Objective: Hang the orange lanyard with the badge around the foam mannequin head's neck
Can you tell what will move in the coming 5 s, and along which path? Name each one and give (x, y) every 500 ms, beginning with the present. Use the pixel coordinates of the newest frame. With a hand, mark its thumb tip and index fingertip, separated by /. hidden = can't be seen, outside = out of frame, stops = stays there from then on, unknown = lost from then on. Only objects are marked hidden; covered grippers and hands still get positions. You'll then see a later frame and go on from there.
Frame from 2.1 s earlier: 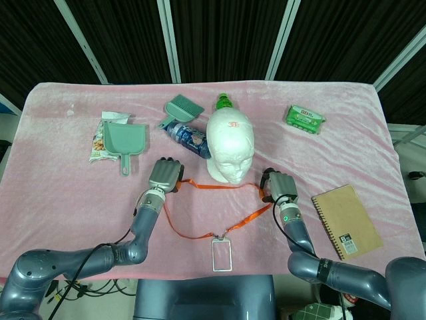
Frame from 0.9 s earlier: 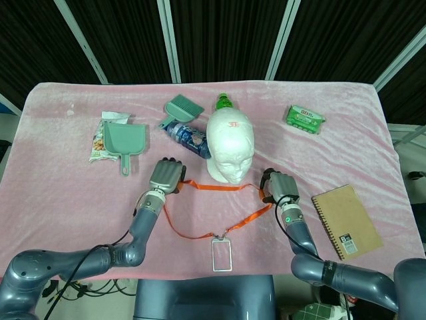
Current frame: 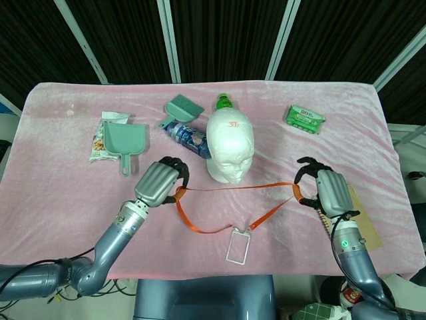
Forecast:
orange lanyard with badge: (234, 215) (244, 180) (233, 161) (228, 142) (221, 136) (221, 146) (221, 155) stops
left robot hand: (184, 189)/(184, 186) (190, 161)/(190, 159) (181, 135)/(181, 132) (174, 114)/(173, 111) (165, 108)/(164, 106) (172, 122)/(169, 105) (171, 136)/(166, 96) (151, 138)/(145, 95) (79, 192)/(69, 151) (44, 231)/(28, 191) (36, 232)/(18, 193)
right robot hand: (295, 185)/(296, 183) (295, 157)/(296, 155) (280, 130)/(280, 128) (276, 108)/(277, 106) (271, 100)/(272, 98) (263, 110)/(265, 95) (277, 123)/(283, 89) (327, 128)/(333, 94) (352, 169)/(351, 144) (317, 205)/(309, 187) (283, 202)/(275, 187)

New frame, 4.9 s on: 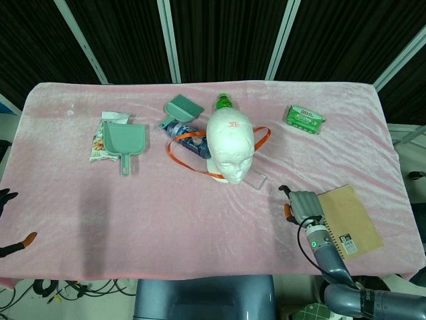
right robot hand: (287, 204)/(279, 189) (267, 196)/(260, 182) (265, 195)/(259, 186) (262, 195)/(256, 188) (261, 195)/(256, 190) (261, 198)/(258, 199) (263, 202)/(261, 204) (263, 203)/(259, 206) (260, 202)/(256, 205) (263, 203)/(259, 206) (262, 200)/(257, 200)

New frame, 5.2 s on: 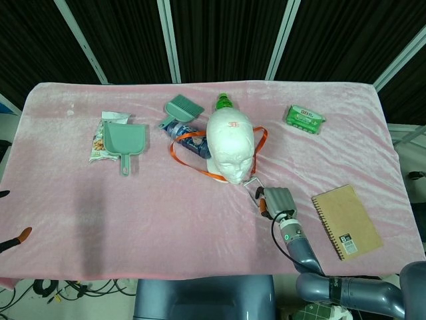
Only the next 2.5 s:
orange lanyard with badge: (223, 163) (223, 163) (223, 163) (224, 166) (226, 172) (228, 177)
right robot hand: (262, 199)/(256, 198) (265, 203)/(259, 203) (262, 207)/(257, 207) (263, 211)/(258, 212) (267, 219)/(262, 222) (270, 227)/(265, 231)

